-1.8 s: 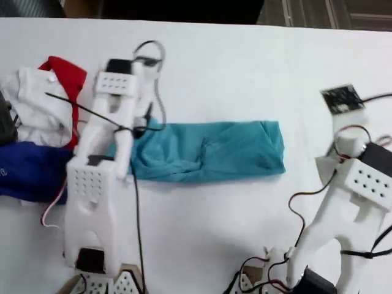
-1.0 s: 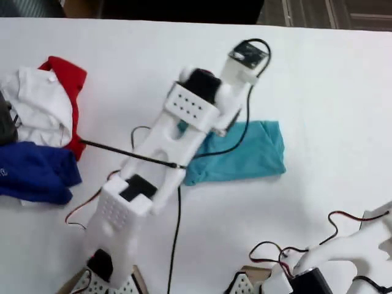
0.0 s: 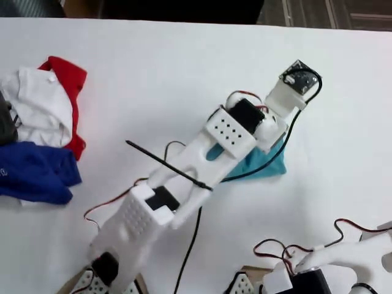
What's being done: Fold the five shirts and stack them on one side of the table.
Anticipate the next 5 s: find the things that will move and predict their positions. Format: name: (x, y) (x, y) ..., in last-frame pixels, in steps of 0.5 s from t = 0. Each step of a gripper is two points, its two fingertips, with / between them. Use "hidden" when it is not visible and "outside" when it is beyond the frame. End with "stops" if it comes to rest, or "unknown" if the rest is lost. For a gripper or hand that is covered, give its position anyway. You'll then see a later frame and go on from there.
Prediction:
left gripper: (263, 138)/(266, 142) (260, 135)/(267, 142) (257, 132)/(268, 142) (218, 117)/(233, 124) (160, 112)/(176, 115) (122, 110)/(138, 111) (111, 108)/(126, 109) (107, 107)/(122, 108) stops
right gripper: (363, 246)/(368, 238) (363, 246)/(368, 238) (363, 246)/(368, 238) (353, 238)/(358, 229) (296, 182)/(301, 173) (252, 152)/(256, 141) (237, 148)/(239, 136) (230, 144)/(232, 132) (232, 140)/(234, 130) (248, 136)/(250, 130) (267, 154)/(270, 150)

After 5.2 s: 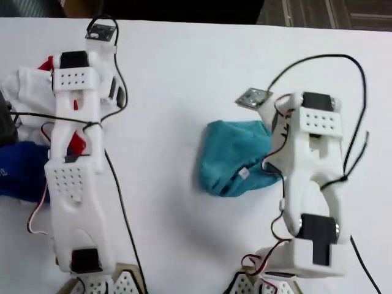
teal shirt: (246, 157) (248, 160) (250, 164) (251, 165) (249, 163) (252, 157) (256, 153) stops
right gripper: (276, 168)/(278, 163) (274, 160)/(277, 152) (272, 152)/(276, 141) (268, 148)/(272, 134) (263, 142)/(268, 131) (267, 128)/(270, 123) (269, 123)/(274, 114) (239, 134)/(243, 120) (231, 119)/(235, 108) (224, 125)/(227, 115) (218, 128)/(220, 122)

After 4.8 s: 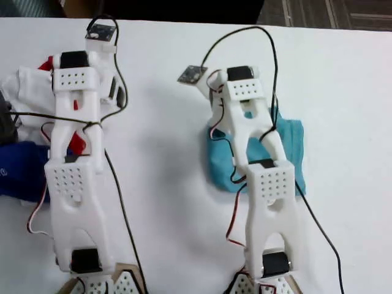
teal shirt: (256, 153) (254, 152) (252, 150) (240, 145) stops
right gripper: (219, 132)/(222, 124) (216, 123)/(219, 118) (214, 120)/(216, 116) (211, 116)/(213, 110) (236, 106)/(240, 97) (257, 109)/(262, 97) (261, 111)/(266, 99) (261, 119)/(267, 106) (261, 127)/(267, 115) (266, 114)/(270, 109) (266, 107)/(270, 102)

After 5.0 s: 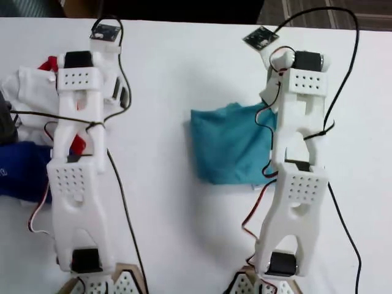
teal shirt: (239, 143) (238, 143) (237, 142) (236, 142) (238, 141) (241, 141) (244, 143) (244, 144) (247, 145) (258, 146) (296, 147)
right gripper: (266, 107)/(270, 102) (254, 109)/(257, 103) (241, 111)/(245, 104) (228, 113)/(232, 105) (228, 119)/(231, 108) (230, 119)/(233, 109) (234, 115)/(236, 110) (233, 118)/(235, 113) (240, 122)/(242, 116) (262, 122)/(265, 116) (314, 126)/(318, 121)

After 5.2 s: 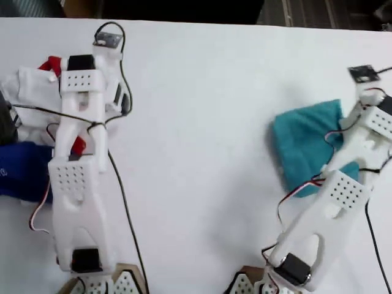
teal shirt: (318, 147) (336, 149) (339, 148) (341, 147) (343, 147) (344, 147) (342, 146) (342, 147) (347, 147) (352, 148) (350, 148)
left gripper: (109, 114)/(124, 115) (109, 125)/(124, 126) (89, 112)/(105, 110) (75, 108)/(91, 105) (64, 110)/(80, 107) (56, 111)/(72, 108) (56, 111)/(72, 108) (56, 111)/(72, 108) (57, 111)/(72, 108) (60, 109)/(75, 106) (45, 104)/(61, 99)
right gripper: (343, 129)/(347, 124) (357, 136)/(361, 131) (344, 126)/(349, 120) (338, 122)/(343, 115) (335, 121)/(341, 114) (339, 121)/(344, 114) (357, 126)/(361, 120) (353, 132)/(357, 127) (362, 136)/(366, 131) (372, 138)/(377, 131) (361, 111)/(367, 101)

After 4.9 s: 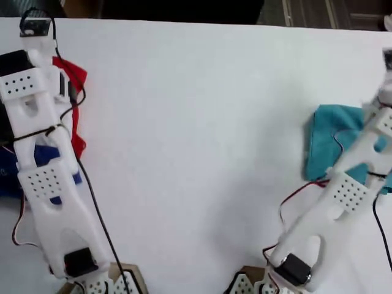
black shirt: (4, 121) hidden (3, 123) (4, 127) (17, 117) (130, 86) (177, 120) (181, 130) stops
left gripper: (58, 105)/(74, 102) (7, 100)/(21, 89) outside outside (29, 93)/(34, 89) (113, 74)/(118, 75) (146, 81)/(161, 80) (110, 86)/(128, 86) (96, 92)/(114, 92) (90, 99)/(108, 99) (87, 103)/(104, 103)
right gripper: (364, 118)/(369, 108) (344, 102)/(350, 88) (302, 144)/(308, 129) (295, 178)/(302, 162) (296, 181)/(304, 166) (315, 185)/(323, 171) (319, 186)/(327, 171) (286, 171)/(292, 157) (266, 159)/(271, 144) (251, 149)/(256, 133) (242, 141)/(245, 128)

